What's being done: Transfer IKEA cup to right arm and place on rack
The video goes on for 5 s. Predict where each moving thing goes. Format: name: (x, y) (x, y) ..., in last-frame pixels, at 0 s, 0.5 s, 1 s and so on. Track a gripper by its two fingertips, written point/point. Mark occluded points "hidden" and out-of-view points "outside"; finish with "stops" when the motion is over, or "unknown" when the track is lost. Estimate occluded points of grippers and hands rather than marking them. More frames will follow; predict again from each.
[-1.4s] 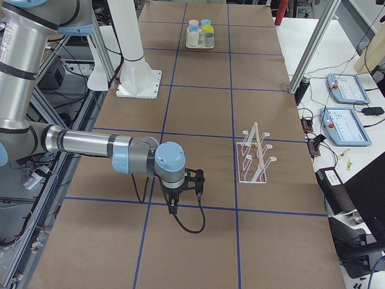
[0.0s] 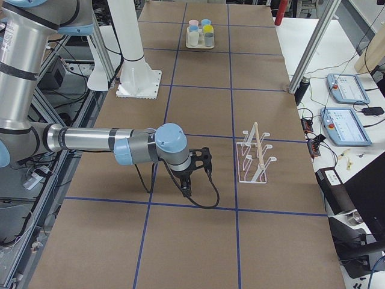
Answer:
yellow cup: (208, 32) (208, 32) (208, 32) (208, 32) (208, 32) (208, 32) (208, 32) (208, 32) (208, 31) (212, 24) (217, 16)
robot's left gripper: outside outside outside outside/(216, 3) (218, 11)/(211, 15) (215, 18)/(208, 22) (213, 24)/(206, 27) (210, 28)/(207, 29) (209, 29)/(208, 30) (212, 28)/(211, 28) (220, 16)/(220, 16)
robot's right gripper: (187, 172)/(189, 192) (197, 159)/(202, 179) (196, 154)/(202, 174) (194, 140)/(199, 160) (196, 124)/(199, 142) (196, 115)/(199, 131) (196, 112)/(200, 128) (196, 112)/(200, 128) (196, 112)/(199, 128) (201, 106)/(205, 121) (210, 94)/(216, 110)

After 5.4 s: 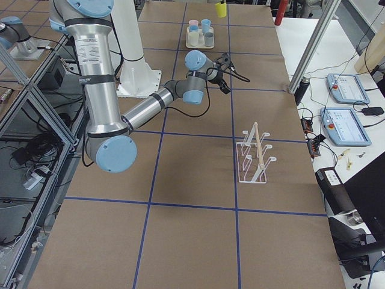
yellow cup: (221, 10) (216, 13) (210, 17) (205, 25) (200, 33) (195, 41) (194, 44) (194, 47) stops
robot's left gripper: (223, 7)/(222, 7) (220, 9)/(220, 9) (211, 17)/(211, 17) (203, 28)/(203, 28) (198, 37)/(198, 37) (197, 41)/(197, 41) (195, 44)/(195, 44) (196, 47)/(195, 47) stops
robot's right gripper: (221, 78)/(229, 91) (211, 67)/(221, 76) (198, 59)/(209, 66) (191, 57)/(204, 62) (188, 54)/(201, 59) (186, 53)/(199, 58) stops

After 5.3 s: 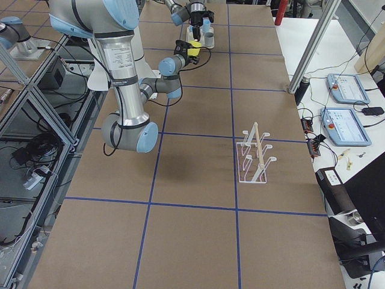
yellow cup: (194, 49) (195, 49) (200, 53) (214, 62) (231, 77) (246, 92) (259, 105) (268, 117) (270, 127) (272, 136) (272, 142)
robot's left gripper: (196, 48)/(196, 48) (198, 48)/(196, 46) (205, 43)/(201, 40) (213, 35)/(209, 34) (218, 22)/(213, 23) (217, 17)/(212, 19) stops
robot's right gripper: (188, 53)/(197, 57) (188, 54)/(197, 57) (193, 57)/(202, 60) (207, 67)/(216, 69) (225, 85)/(234, 85) (242, 97)/(253, 93) (258, 107)/(271, 99) (266, 123)/(278, 115) (270, 136)/(282, 128) (272, 143)/(284, 136) (270, 144)/(282, 137)

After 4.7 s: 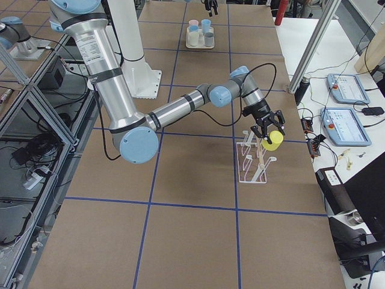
yellow cup: (273, 140) (271, 143) (270, 145) (268, 148) (267, 151) stops
robot's left gripper: (216, 16)/(211, 18) (216, 16)/(211, 18) (216, 16)/(211, 18) (216, 16)/(211, 18) (216, 16)/(211, 18) (216, 16)/(211, 18) (216, 15)/(211, 18) (216, 17)/(211, 21) (213, 24)/(208, 29) (211, 29)/(207, 34) (210, 34)/(207, 37)
robot's right gripper: (271, 144)/(283, 136) (270, 146)/(281, 138) (268, 148)/(279, 141) (266, 149)/(277, 142) (266, 149)/(278, 141) (265, 143)/(280, 133) (256, 127)/(273, 118) (241, 104)/(258, 102) (231, 87)/(245, 91) (227, 83)/(241, 89) (227, 82)/(240, 88)

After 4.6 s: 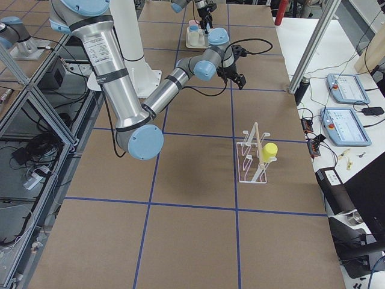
grey cup: (209, 39) hidden hidden hidden hidden (210, 36) (205, 40) (201, 44) (201, 48) (201, 51) (200, 51)
robot's left gripper: (211, 30)/(207, 35) (210, 34)/(207, 37) (209, 36)/(209, 36) (212, 31)/(212, 32) (214, 29)/(214, 29) (212, 33)/(212, 33) (205, 38)/(205, 38) (204, 43)/(204, 43) (203, 48)/(203, 48) stops
robot's right gripper: (227, 83)/(241, 88) (226, 82)/(240, 88) (225, 82)/(239, 88) (223, 81)/(236, 87) (216, 78)/(230, 83) (206, 73)/(220, 76) (200, 69)/(214, 72) (194, 64)/(207, 67) (192, 60)/(205, 62) stops

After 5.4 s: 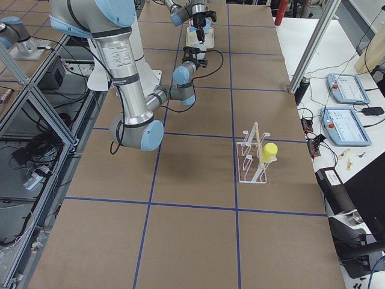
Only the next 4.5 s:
grey cup: (200, 52) (200, 52) (202, 55) (212, 64) (225, 77) (240, 93) (255, 112) (268, 137) (273, 146) (278, 155)
robot's left gripper: (202, 50)/(202, 50) (202, 50)/(201, 50) (203, 49)/(201, 47) (207, 44)/(204, 41) (210, 33)/(206, 33) (210, 29)/(205, 30) (212, 26)/(207, 28) stops
robot's right gripper: (193, 57)/(205, 59) (194, 57)/(204, 59) (194, 58)/(204, 60) (203, 67)/(212, 68) (219, 85)/(228, 86) (234, 99)/(244, 97) (253, 118)/(265, 111) (265, 145)/(278, 137) (275, 162)/(287, 154) (279, 161)/(290, 153)

